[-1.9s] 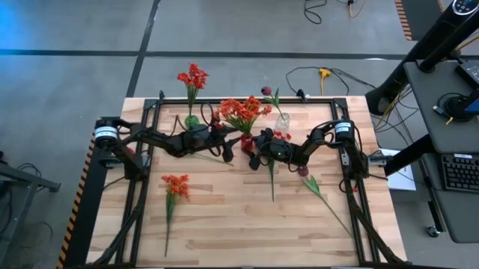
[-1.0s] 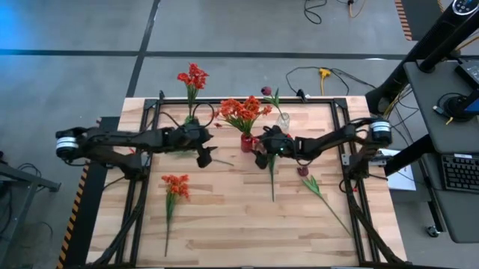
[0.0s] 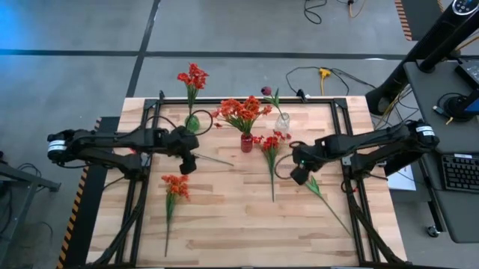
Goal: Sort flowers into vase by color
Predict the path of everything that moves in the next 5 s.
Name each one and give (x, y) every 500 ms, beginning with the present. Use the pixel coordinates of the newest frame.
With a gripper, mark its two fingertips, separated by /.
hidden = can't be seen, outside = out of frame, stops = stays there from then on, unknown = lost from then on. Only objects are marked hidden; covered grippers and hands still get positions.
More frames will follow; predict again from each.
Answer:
dark purple tulip: (319, 194) (319, 194) (319, 194) (319, 192) (317, 189) (305, 184) (289, 172) (278, 150) (287, 128) (296, 105) (299, 94)
robot's left gripper: (196, 147)/(198, 157) (197, 154)/(198, 164) (200, 153)/(200, 164) (202, 153)/(202, 164) (204, 155)/(204, 166) (204, 150)/(204, 162) (204, 150)/(205, 161) (204, 150)/(205, 161) (205, 150)/(205, 161) (205, 147)/(207, 158) (205, 146)/(207, 157)
robot's right gripper: (297, 174)/(305, 167) (307, 182)/(314, 173) (310, 188)/(316, 181) (311, 185)/(314, 182) (312, 184)/(312, 184) (300, 181)/(300, 181) (277, 168)/(277, 167) (260, 149)/(260, 148) (263, 135)/(263, 135) (295, 101)/(295, 101) (298, 88)/(299, 88)

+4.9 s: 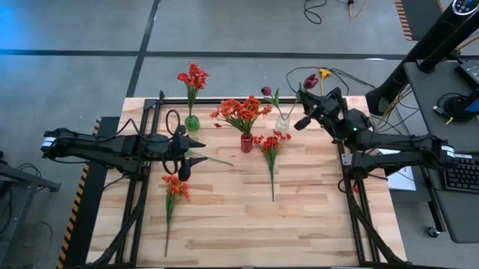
dark purple tulip: (299, 95) (297, 92) (297, 92) (296, 92) (295, 91) (294, 92) (292, 92) (291, 94) (288, 101) (287, 103) (286, 105)
robot's left gripper: (205, 146)/(207, 158) (205, 146)/(207, 157) (206, 146)/(208, 158) (201, 172)/(194, 185) (200, 146)/(201, 158) (200, 146)/(201, 158) (200, 146)/(201, 158) (200, 146)/(201, 158) (204, 153)/(203, 166) (204, 163)/(199, 176) (204, 158)/(202, 170)
robot's right gripper: (299, 90)/(299, 89) (297, 86)/(297, 86) (296, 86)/(296, 86) (295, 86)/(295, 86) (293, 87)/(293, 86) (290, 87)/(290, 87) (290, 87)/(291, 87) (289, 88)/(292, 86) (287, 91)/(292, 87) (285, 94)/(293, 88) (285, 99)/(296, 90)

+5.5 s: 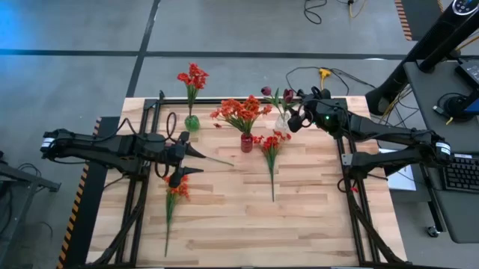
robot's left gripper: (205, 158)/(203, 170) (202, 160)/(201, 171) (203, 161)/(203, 172) (204, 158)/(204, 169) (205, 160)/(205, 170) (208, 172)/(205, 183) (205, 191)/(200, 204) (205, 192)/(200, 204) (205, 192)/(200, 204) (205, 192)/(200, 204) (206, 186)/(202, 199)
robot's right gripper: (287, 105)/(299, 95) (293, 108)/(305, 98) (297, 110)/(309, 100) (304, 114)/(317, 105) (305, 145)/(316, 138) (283, 167)/(295, 160) (268, 169)/(280, 161) (265, 164)/(275, 158) (268, 162)/(273, 160) (272, 162)/(273, 162) (280, 172)/(281, 171)

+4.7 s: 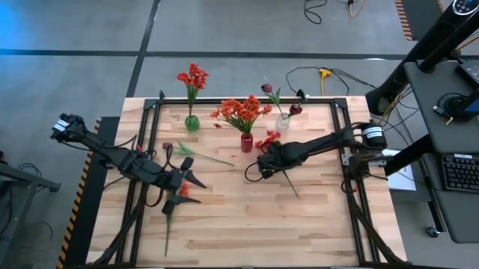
red flower bunch: (275, 154) (261, 166) (248, 179) (238, 188) (237, 191) (235, 186) (233, 184) (232, 183) (231, 181) (229, 175) (216, 157)
robot's left gripper: (206, 189)/(201, 202) (206, 186)/(202, 199) (208, 186)/(203, 199) (207, 185)/(203, 198) (217, 177)/(216, 191) (228, 172)/(228, 185) (238, 175)/(237, 193) (241, 176)/(241, 189) (242, 179)/(242, 182) (240, 175)/(240, 175) (227, 158)/(227, 158)
robot's right gripper: (277, 163)/(278, 162) (281, 180)/(282, 180) (251, 191)/(251, 190) (244, 191)/(243, 190) (237, 192)/(237, 191) (235, 186)/(235, 184) (234, 182)/(234, 181) (234, 182)/(234, 180) (234, 180)/(233, 178) (235, 179)/(235, 168) (241, 169)/(243, 158)

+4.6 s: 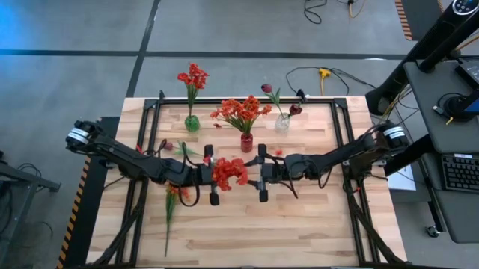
red flower bunch: (229, 173) (212, 153) (200, 134) (191, 114) (183, 101) (181, 100) (182, 100) (182, 100) (179, 102) (174, 102) (178, 99)
robot's left gripper: (239, 172)/(239, 172) (223, 153)/(223, 153) (209, 134)/(209, 134) (202, 117)/(202, 117) (191, 103)/(191, 104) (189, 104)/(189, 104) (189, 104)/(189, 104) (189, 105)/(189, 105) (187, 106)/(187, 106) (184, 105)/(184, 105) (187, 101)/(187, 101)
robot's right gripper: (236, 179)/(236, 168) (242, 169)/(243, 158) (242, 169)/(243, 158) (242, 165)/(244, 154) (242, 165)/(244, 154) (243, 166)/(245, 155) (243, 167)/(244, 156) (243, 168)/(244, 157) (244, 168)/(245, 158) (245, 167)/(246, 157) (246, 166)/(247, 155)

